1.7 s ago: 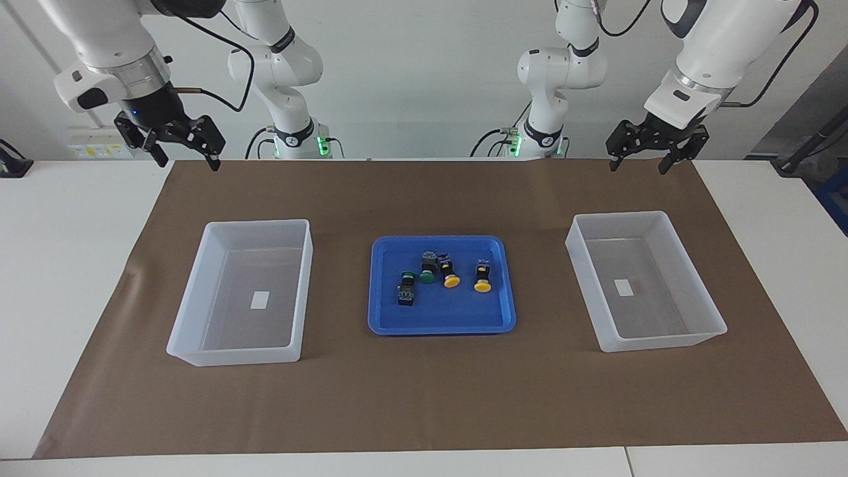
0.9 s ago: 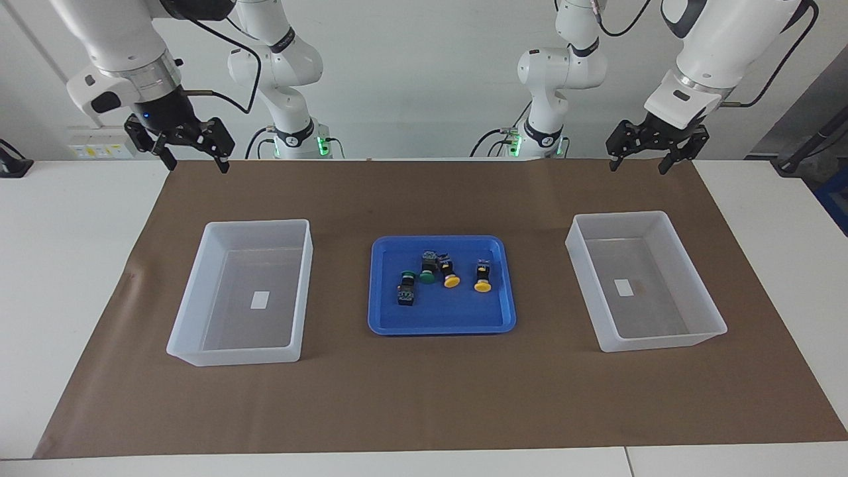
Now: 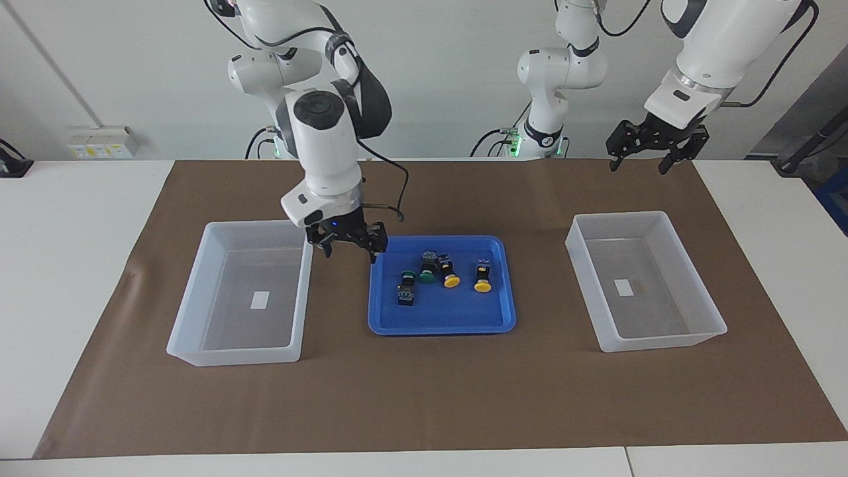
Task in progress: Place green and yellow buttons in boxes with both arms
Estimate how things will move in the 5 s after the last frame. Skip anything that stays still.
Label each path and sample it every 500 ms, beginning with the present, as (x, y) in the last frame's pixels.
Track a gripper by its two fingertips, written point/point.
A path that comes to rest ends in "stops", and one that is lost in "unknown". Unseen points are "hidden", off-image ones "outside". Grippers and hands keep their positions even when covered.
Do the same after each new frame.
green push button: (405, 289) (405, 289) (405, 289) (405, 289) (374, 283) (302, 286) (237, 302) (234, 315) stops
yellow push button: (482, 277) (482, 277) (482, 277) (482, 277) (482, 277) (482, 277) (482, 277) (482, 277) (482, 277) (518, 278) (564, 279)
robot's left gripper: (616, 167)/(662, 170) (616, 167)/(662, 170) (616, 167)/(662, 170) (616, 167)/(662, 170) (612, 169)/(659, 172) (564, 206)/(609, 212) (510, 246)/(549, 251) (481, 267)/(518, 272) (460, 272)/(492, 277) (476, 278)/(488, 279) (559, 278)/(572, 277)
robot's right gripper: (329, 254)/(370, 260) (377, 275)/(415, 278) (389, 288)/(421, 289) (395, 292)/(416, 292) (388, 291)/(404, 291) (287, 286)/(306, 286) (221, 299)/(239, 299) (223, 317)/(241, 317) (217, 315)/(248, 315) (229, 301)/(271, 300) (314, 276)/(354, 281)

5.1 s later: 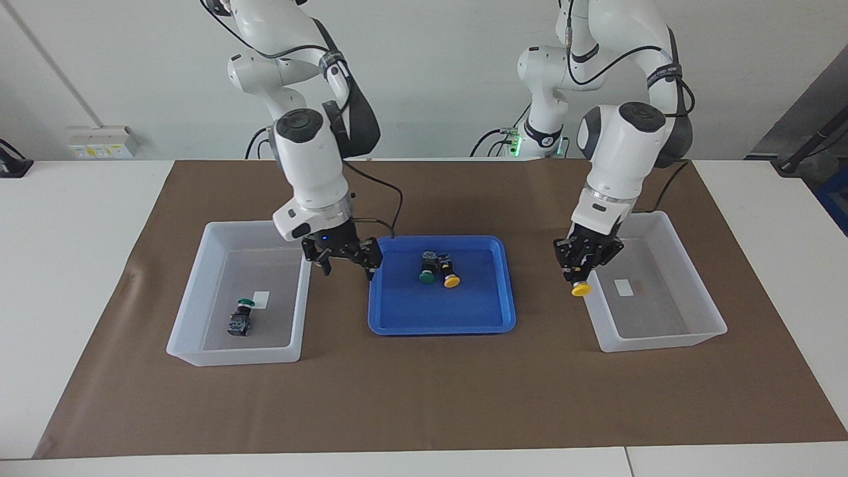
green push button: (428, 268) (428, 268) (428, 268) (428, 268) (419, 267) (340, 261) (262, 267) (253, 274) (262, 281) stops
yellow push button: (578, 280) (641, 289) (649, 310) (644, 325) (635, 327) stops
yellow push button: (448, 272) (448, 272) (448, 272) (448, 272) (448, 272) (448, 272) (448, 272) (448, 272) (450, 272) (462, 277) (556, 283)
robot's left gripper: (573, 279)/(586, 278) (633, 287)/(646, 286) (643, 307)/(657, 306) (636, 330)/(649, 329) (628, 326)/(664, 324) (626, 290)/(666, 291) (550, 283)/(587, 284) (460, 271)/(493, 268) (430, 269)/(461, 267) (453, 276)/(464, 275) (544, 280)/(556, 278)
robot's right gripper: (334, 272)/(373, 277) (398, 264)/(434, 269) (402, 270)/(437, 275) (406, 269)/(438, 273) (414, 274)/(426, 276) (341, 267)/(355, 268) (241, 274)/(256, 272) (246, 280)/(260, 279) (239, 281)/(270, 279) (225, 276)/(266, 275) (206, 242)/(250, 241)

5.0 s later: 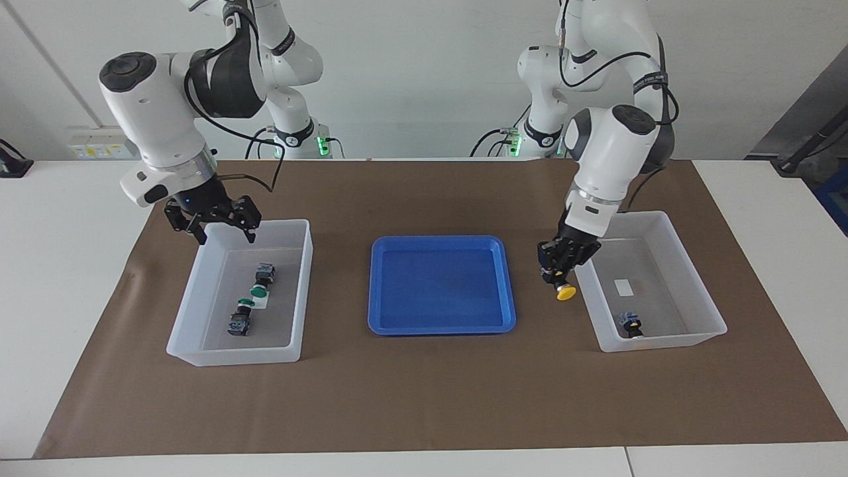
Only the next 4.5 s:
yellow push button: (559, 284) (630, 294) (662, 308) (655, 321) (648, 325) stops
robot's left gripper: (548, 281)/(560, 279) (634, 290)/(647, 289) (654, 308)/(666, 306) (648, 318)/(660, 315) (640, 317)/(673, 312) (641, 298)/(678, 295) (606, 247)/(648, 250) (633, 199)/(679, 202) (633, 188)/(679, 191) (632, 186)/(677, 188)
robot's right gripper: (205, 241)/(250, 240) (186, 205)/(234, 206) (167, 162)/(217, 164) stops

